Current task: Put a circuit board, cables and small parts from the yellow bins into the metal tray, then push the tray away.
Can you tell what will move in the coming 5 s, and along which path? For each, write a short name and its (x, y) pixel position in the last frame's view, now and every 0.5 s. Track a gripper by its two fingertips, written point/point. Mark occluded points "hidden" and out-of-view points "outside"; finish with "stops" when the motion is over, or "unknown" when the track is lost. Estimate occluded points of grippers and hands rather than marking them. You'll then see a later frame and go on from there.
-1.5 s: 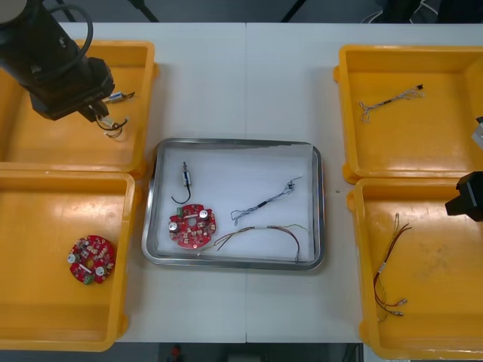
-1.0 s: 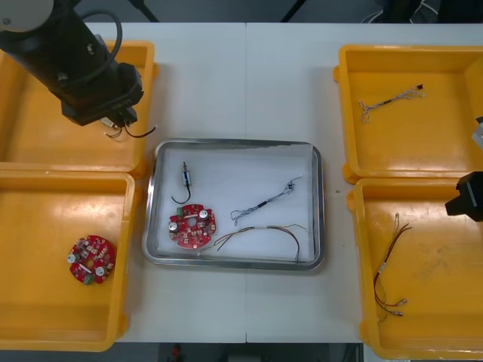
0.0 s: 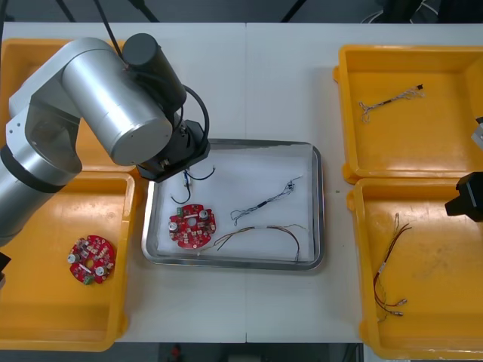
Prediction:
small silver motor with black wire: (191, 161) hidden hidden hidden (210, 183) stops
robot's left gripper: (191, 162)/(185, 166) (199, 172)/(192, 175) (206, 180)/(200, 183) (212, 182)/(202, 187) (216, 178)/(200, 186) (177, 143)/(151, 156) (86, 133)/(54, 138) (31, 167)/outside (33, 199)/(2, 202) (30, 199)/outside (22, 198)/outside
robot's right gripper: (447, 211)/(475, 210) (447, 211)/(475, 210) (447, 211)/(475, 210) (447, 211)/(475, 210) (447, 211)/(475, 210) (447, 211)/(475, 210) (438, 221)/(465, 218) (392, 211)/(410, 194) (329, 218)/(339, 193) (275, 246)/(279, 218) (250, 267)/(251, 240)

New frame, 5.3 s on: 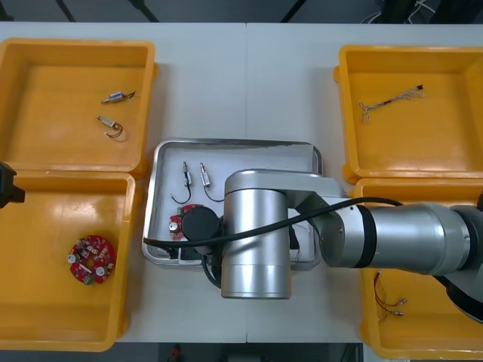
small silver motor with black wire: (210, 183) (210, 183) (210, 183) (210, 185) (212, 180) (214, 155) (219, 124) (227, 94) (223, 73) (222, 54) (226, 50)
metal tray with paper liner: (233, 204) (233, 204) (233, 204) (234, 207) (235, 202) (236, 174) (241, 140) (247, 109) (246, 83) (246, 64) (248, 62)
small silver motor with black wire: (184, 183) (184, 183) (184, 183) (185, 184) (187, 180) (189, 155) (194, 124) (203, 94) (200, 75) (199, 57) (205, 51)
round red circuit board: (192, 226) (192, 226) (192, 226) (192, 228) (193, 223) (195, 196) (201, 161) (208, 129) (210, 108) (211, 87) (213, 82)
twisted blue and white cable: hidden (265, 201) (265, 201) (266, 204) (267, 200) (268, 172) (271, 139) (277, 109) (273, 81) (272, 60) hidden
red, black and yellow cable: (256, 238) (256, 238) (256, 238) (256, 240) (256, 235) (257, 206) (260, 169) hidden hidden hidden hidden
robot's right gripper: (243, 272)/(243, 245) (242, 280)/(244, 254) (243, 285)/(245, 259) (240, 279)/(241, 263) (240, 274)/(241, 266) (241, 232)/(242, 224) (248, 194)/(248, 187) (250, 159)/(251, 153) (257, 130)/(257, 124) (256, 107)/(256, 102) (254, 109)/(255, 103)

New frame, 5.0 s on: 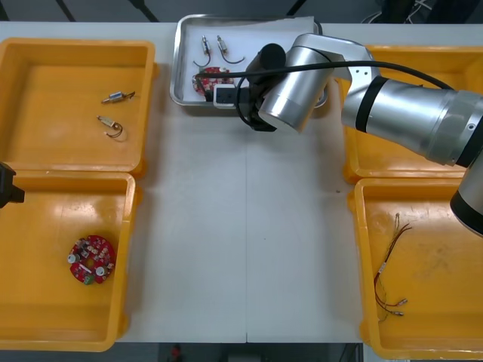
robot's right gripper: (254, 109)/(255, 103) (259, 117)/(260, 95) (262, 126)/(264, 103) (273, 128)/(289, 109) (323, 137)/(345, 125) (377, 142)/(404, 139) (428, 159)/(456, 163) (442, 175)/(471, 176) (445, 195)/(473, 196) (447, 194)/(475, 196) (448, 186)/(476, 188)

